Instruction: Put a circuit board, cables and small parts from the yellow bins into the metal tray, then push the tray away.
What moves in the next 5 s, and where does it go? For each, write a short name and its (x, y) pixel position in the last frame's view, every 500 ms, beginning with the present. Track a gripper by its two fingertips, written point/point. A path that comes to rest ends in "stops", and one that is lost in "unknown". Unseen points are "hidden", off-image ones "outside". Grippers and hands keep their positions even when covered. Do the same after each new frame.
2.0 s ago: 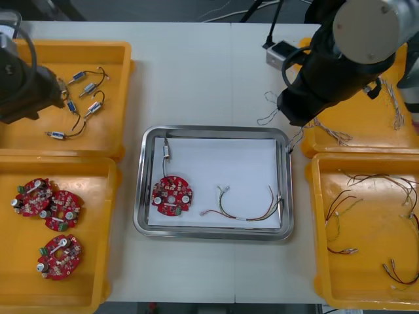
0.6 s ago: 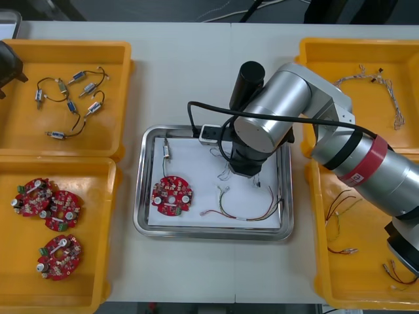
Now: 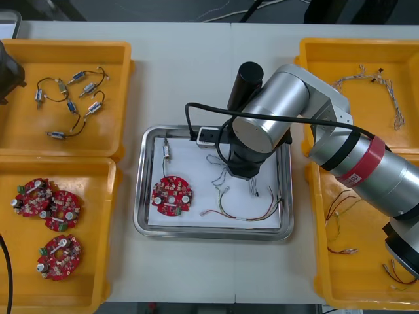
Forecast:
blue solenoid with black lead: (64, 134) (64, 134) (64, 134) (64, 134) (64, 134) (62, 128) (61, 122) (60, 116) (61, 107) (70, 107) (107, 135)
robot's left gripper: (22, 84)/(6, 100) (30, 104)/(23, 124) (41, 120)/(34, 140) (54, 123)/(46, 142) (61, 121)/(54, 139) (62, 128)/(60, 134) (61, 130)/(58, 136) (54, 114)/(50, 120) (42, 85)/(36, 90) (65, 91)/(58, 95) (109, 122)/(101, 123)
robot's right gripper: (235, 172)/(239, 154) (238, 167)/(242, 148) (251, 151)/(258, 131) (259, 119)/(277, 107) (277, 104)/(300, 98) (316, 109)/(339, 107) (357, 110)/(382, 109) (386, 112)/(412, 114) (406, 132)/outside (409, 158)/outside (408, 166)/outside

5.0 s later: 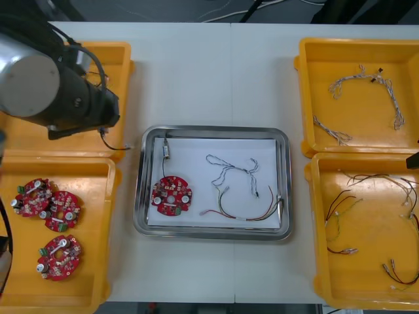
blue solenoid with black lead: (107, 135) (153, 160) (179, 168) (185, 163) (187, 166) stops
robot's left gripper: (109, 122)/(101, 123) (167, 148)/(160, 149) (185, 159)/(178, 159) (188, 154)/(181, 154) (189, 159)/(183, 159) (189, 160)/(182, 160) (195, 160)/(175, 160) (196, 160)/(176, 159) (195, 145)/(172, 145) (132, 114)/(108, 117) (51, 137)/(25, 141)
robot's right gripper: (408, 166)/outside (406, 167)/outside (408, 165)/outside (408, 165)/outside (408, 165)/outside (408, 165)/outside (408, 165)/outside (408, 165)/outside (408, 165)/outside (410, 162)/outside (376, 172)/(401, 168)

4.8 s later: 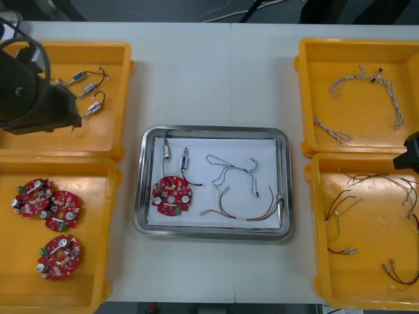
blue solenoid with black lead: (187, 167) (187, 167) (187, 167) (187, 167) (187, 167) (187, 167) (187, 167) (187, 166) (188, 163) (192, 160) (192, 158)
round red circuit board: (172, 196) (172, 196) (172, 196) (172, 196) (172, 196) (172, 196) (172, 196) (172, 194) (173, 190) (174, 186) (175, 184)
silver solenoid with black lead: (166, 155) (166, 155) (166, 155) (166, 155) (166, 155) (166, 155) (166, 155) (166, 154) (167, 149) (172, 145) (173, 143)
robot's left gripper: (81, 124)/(56, 128) (29, 141)/(2, 144) (25, 139)/outside (31, 142)/(4, 144) stops
robot's right gripper: (396, 166)/outside (348, 180)/(370, 172) (310, 192)/(328, 177) (256, 208)/(270, 189) (222, 215)/(232, 193) (216, 226)/(221, 203) (213, 238)/(216, 214) (212, 242)/(214, 220) (210, 235)/(211, 229) (208, 232)/(208, 231) (207, 234)/(208, 219)

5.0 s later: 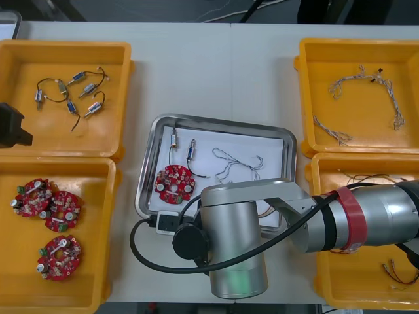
grey twisted cable: (238, 167) (238, 167) (238, 165) (237, 156) (236, 142) (235, 132) (232, 123) (230, 111) (226, 99) (228, 87) (231, 76)
blue solenoid with black lead: (192, 158) (192, 158) (192, 156) (192, 147) (191, 134) (190, 125) (188, 117) (186, 107) (183, 94) (187, 81) (190, 70)
paper-lined metal tray: (217, 175) (217, 175) (216, 173) (216, 164) (216, 149) (215, 137) (212, 127) (210, 115) (208, 103) (210, 90) (212, 79)
round red circuit board: (175, 184) (175, 184) (175, 182) (175, 173) (175, 159) (175, 150) (172, 140) (171, 129) (169, 117) (173, 104) (176, 92)
silver solenoid with black lead: (173, 143) (173, 143) (173, 141) (172, 133) (172, 121) (171, 113) (169, 104) (166, 95) (164, 83) (168, 70) (171, 59)
multicoloured wire harness: (243, 204) (243, 204) (243, 202) (243, 191) (243, 175) (242, 163) (240, 153) (237, 139) (234, 127) (236, 114) (238, 101)
robot's right gripper: (207, 234)/(208, 219) (208, 234)/(210, 215) (212, 227)/(213, 220) (211, 220)/(212, 213) (212, 199)/(213, 194) (216, 188)/(216, 183) (212, 177)/(212, 172) (209, 162)/(210, 157) (205, 150)/(205, 146) (210, 134)/(211, 130) (210, 122)/(211, 117)

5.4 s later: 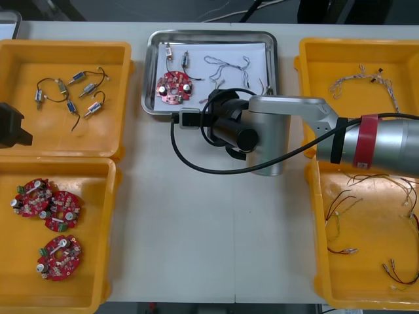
robot's right gripper: (209, 116)/(209, 112) (209, 115)/(209, 111) (206, 120)/(207, 103) (205, 122)/(206, 102) (200, 132)/(200, 112) (204, 148)/(205, 126) (220, 148)/(230, 127) (273, 139)/(290, 122) (334, 132)/(356, 120) (389, 122)/(415, 118) (416, 131)/outside

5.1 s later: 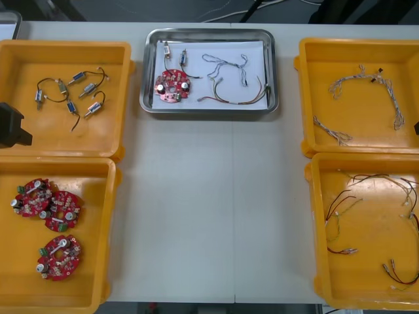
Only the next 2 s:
robot's right gripper: (417, 133)/outside (412, 145)/outside (392, 150)/(418, 152) stops

